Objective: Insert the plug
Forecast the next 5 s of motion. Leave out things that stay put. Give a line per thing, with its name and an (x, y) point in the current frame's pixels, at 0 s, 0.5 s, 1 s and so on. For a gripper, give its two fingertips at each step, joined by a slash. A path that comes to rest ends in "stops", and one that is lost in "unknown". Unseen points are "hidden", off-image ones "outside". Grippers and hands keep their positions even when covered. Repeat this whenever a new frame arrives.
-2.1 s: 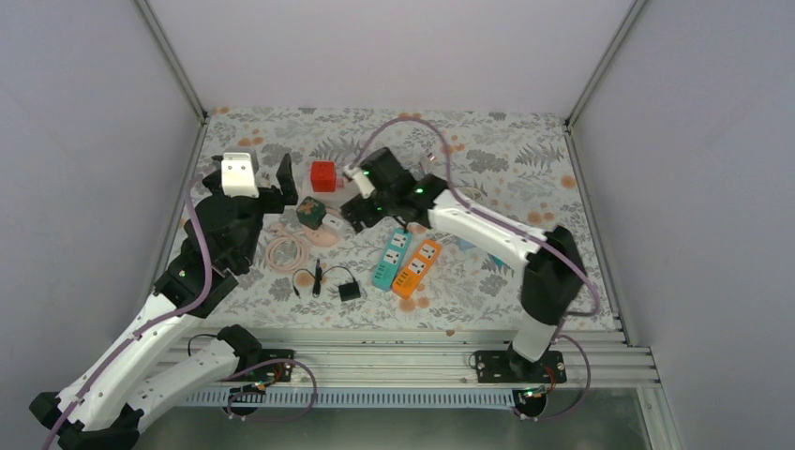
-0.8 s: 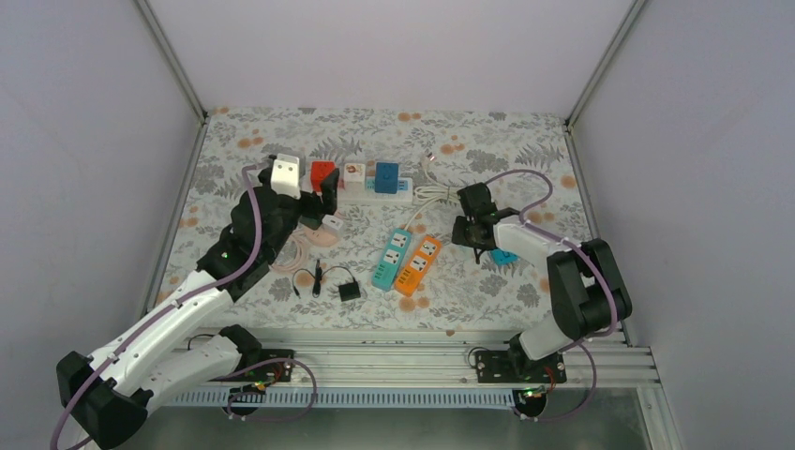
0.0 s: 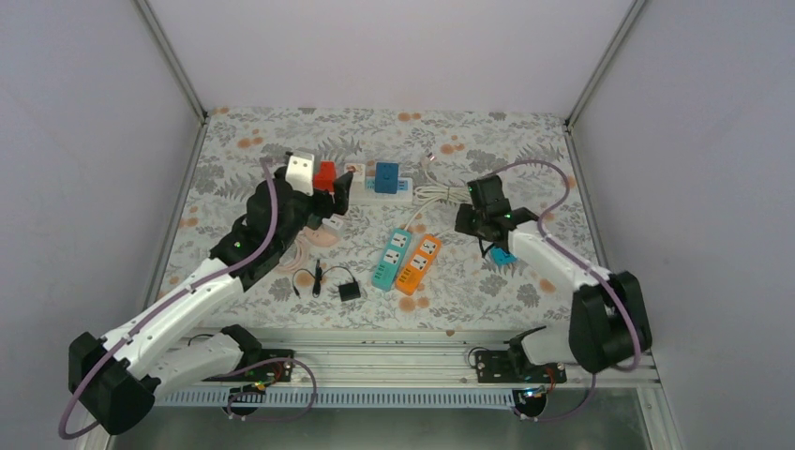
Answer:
light blue plug: hidden (426, 188) (409, 189) (404, 188) (398, 186) (387, 186) (388, 187) (394, 185) (395, 184) (388, 198) (402, 221)
robot's left gripper: (311, 163)/(351, 173) (355, 183)/(386, 191) (390, 197)/(413, 204) (397, 190)/(417, 196) (402, 190)/(410, 192) (383, 190)/(391, 194) (392, 184)/(398, 185) (392, 190)/(399, 191) (391, 181)/(402, 184) (382, 189)/(390, 192) (398, 223)/(407, 226)
robot's right gripper: (459, 217)/(475, 221) (428, 185)/(438, 193) (411, 185)/(419, 195) (405, 185)/(412, 195) (400, 184)/(413, 198) (402, 190)/(428, 188) (384, 210)/(408, 190) (385, 199)/(397, 187) (386, 198)/(398, 185) (387, 207)/(415, 191) (439, 224)/(469, 234)

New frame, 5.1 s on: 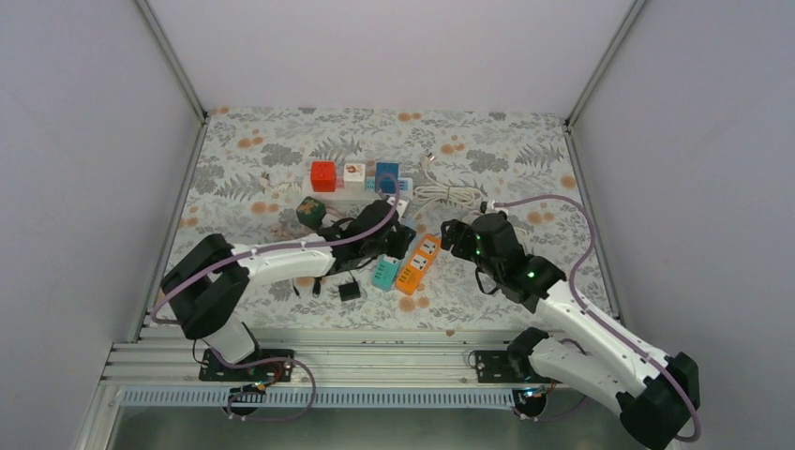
light blue plug: (407, 227) hidden hidden hidden hidden hidden hidden hidden (383, 219) stops
teal power strip: (391, 259) (391, 259) (392, 259) (393, 260) (393, 260) (388, 256) (376, 247) (372, 244) stops
robot's left gripper: (405, 229)/(414, 233) (404, 226)/(414, 230) (402, 228)/(412, 233) (398, 230)/(407, 234) (399, 231)/(409, 235) (397, 231)/(407, 235) (380, 217)/(390, 221) (375, 211)/(394, 220) (356, 182)/(384, 191) (314, 174)/(349, 179) (318, 177)/(352, 183)
robot's right gripper: (443, 225)/(473, 235) (447, 227)/(475, 237) (448, 227)/(476, 237) (448, 225)/(476, 235) (447, 230)/(476, 239) (448, 231)/(476, 241) (444, 231)/(473, 241) (446, 230)/(475, 240) (460, 227)/(496, 242) (485, 232)/(518, 252) (494, 231)/(523, 254)

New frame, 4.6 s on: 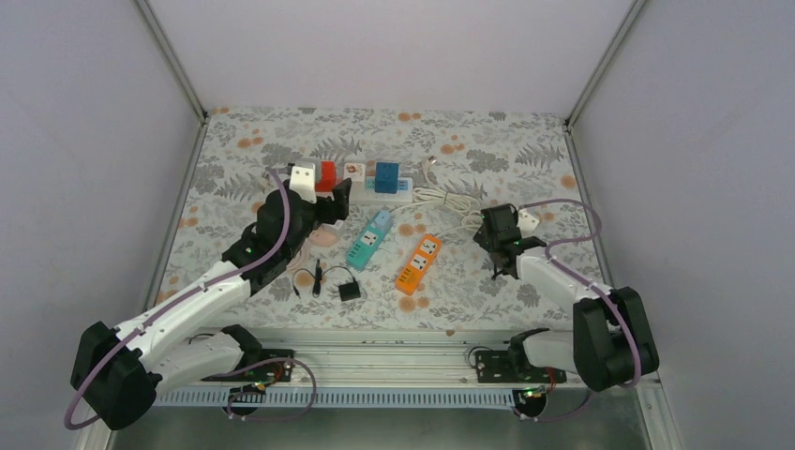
bright cyan plug: hidden (499, 256) (499, 256) (482, 255) hidden hidden hidden (432, 231) (403, 214) (384, 208) (372, 213)
robot's left gripper: (315, 174)/(350, 180) (319, 177)/(352, 184) (322, 179)/(354, 185) (322, 179)/(355, 186) (322, 181)/(355, 187) (323, 181)/(356, 188) (331, 185)/(362, 193) (374, 191)/(397, 203) (371, 193)/(389, 199) (373, 205)/(388, 207) (375, 219)/(382, 220)
robot's right gripper: (490, 230)/(521, 251) (491, 231)/(520, 253) (489, 232)/(518, 252) (472, 239)/(501, 257) (466, 250)/(497, 264) (469, 250)/(493, 258) (450, 249)/(474, 256) (420, 243)/(441, 240) (393, 229)/(411, 210) (375, 224)/(391, 200) (366, 231)/(380, 207)

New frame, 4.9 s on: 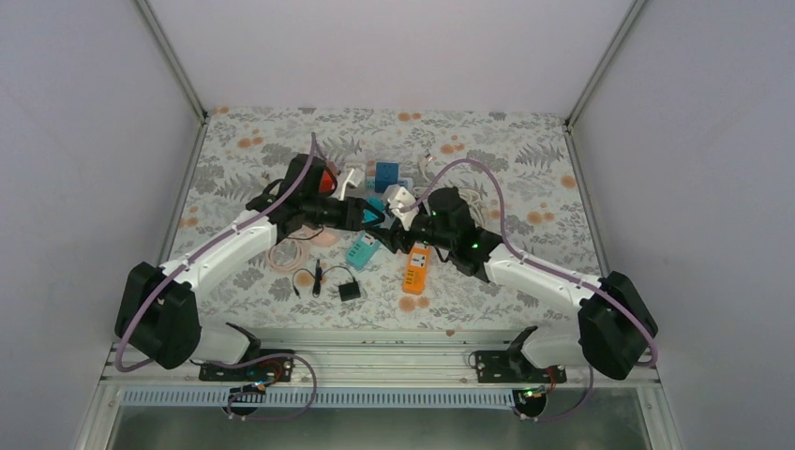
robot's left gripper: (374, 217)/(383, 218) (376, 225)/(379, 224) (371, 222)/(375, 223) (373, 227)/(378, 230) (404, 218)/(410, 220) (426, 234)/(432, 236) (426, 238)/(432, 240) stops
robot's right gripper: (366, 229)/(380, 205) (364, 237)/(377, 212) (360, 242)/(382, 208) (428, 199)/(466, 193) (461, 201)/(499, 212) (484, 204)/(522, 220) (489, 205)/(527, 222) (496, 205)/(533, 224) stops

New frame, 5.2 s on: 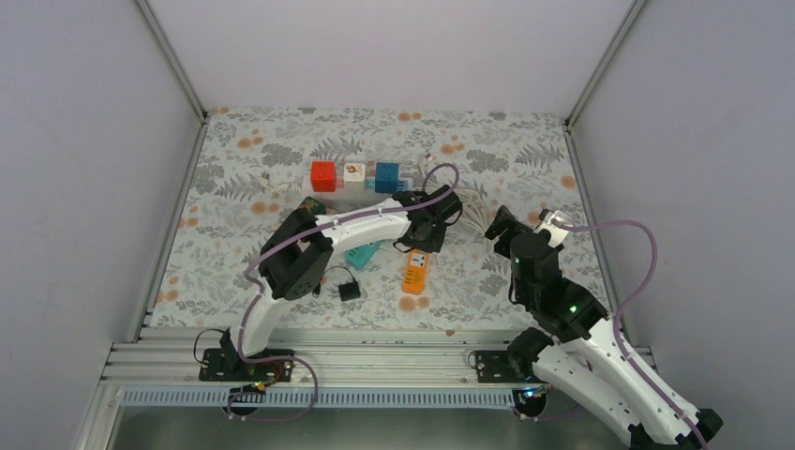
robot's left gripper: (423, 242)/(429, 244) (423, 242)/(429, 244) (414, 235)/(429, 240) (421, 231)/(430, 234) (423, 234)/(428, 236) (424, 235)/(430, 236) (419, 227)/(438, 231) (315, 186)/(341, 182) (272, 194)/(303, 187) (276, 199)/(307, 193) (280, 198)/(311, 193)
robot's right gripper: (502, 208)/(538, 228) (501, 208)/(538, 228) (503, 208)/(539, 228) (499, 209)/(535, 229) (498, 209)/(534, 229) (498, 209)/(534, 229) (486, 210)/(524, 225) (400, 234)/(437, 229) (338, 274)/(373, 259) (338, 289)/(366, 276) (336, 296)/(364, 282)

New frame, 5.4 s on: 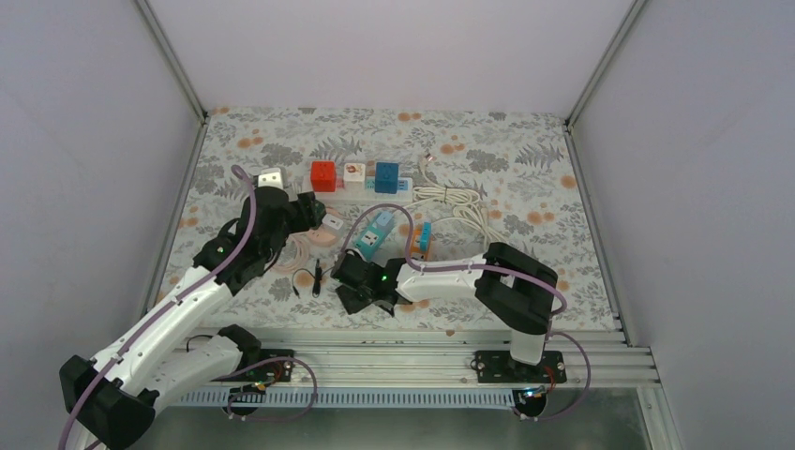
black power adapter: (350, 296) (359, 289) (352, 249) (345, 235) (345, 232) (351, 224) (356, 202) (351, 181) (351, 177) (359, 179) (365, 191)
robot's left gripper: (282, 199)/(312, 194) (299, 202)/(328, 202) (337, 205)/(358, 215) (356, 216)/(367, 227) (360, 220)/(369, 231) (366, 229)/(370, 233) (361, 195)/(367, 197) (357, 175)/(361, 172) (358, 174)/(361, 171) (359, 182)/(368, 176) (370, 191)/(375, 190)
robot's right gripper: (342, 298)/(363, 286) (354, 296)/(368, 281) (347, 258)/(358, 237) (356, 250)/(365, 227) (360, 246)/(368, 223) (358, 245)/(367, 219) (359, 231)/(391, 199) (342, 202)/(375, 181) (342, 188)/(367, 174) (358, 189)/(375, 176) (360, 208)/(372, 192)

